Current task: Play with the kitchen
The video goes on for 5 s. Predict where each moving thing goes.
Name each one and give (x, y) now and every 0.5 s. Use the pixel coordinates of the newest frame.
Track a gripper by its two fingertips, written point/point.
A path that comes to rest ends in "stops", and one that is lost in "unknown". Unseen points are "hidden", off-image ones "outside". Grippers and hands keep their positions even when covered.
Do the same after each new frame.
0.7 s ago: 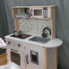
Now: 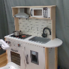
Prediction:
gripper: (7, 42)/(11, 45) (8, 42)/(12, 45) (9, 43)/(13, 46) (10, 44)/(15, 46) (12, 44)/(16, 46) (14, 43)/(19, 45) (16, 43)/(21, 45) (15, 44)/(20, 45) (13, 44)/(18, 45) (12, 43)/(17, 45) (11, 39)/(16, 40)

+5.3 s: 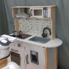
gripper: (11, 36)/(16, 37) (12, 32)/(17, 33) (14, 27)/(18, 28) (15, 23)/(20, 24) (16, 19)/(21, 20) (19, 18)/(24, 19) (23, 17)/(28, 18) (25, 16)/(30, 17) (27, 15)/(31, 16) (28, 15)/(33, 16) (30, 15)/(34, 16)

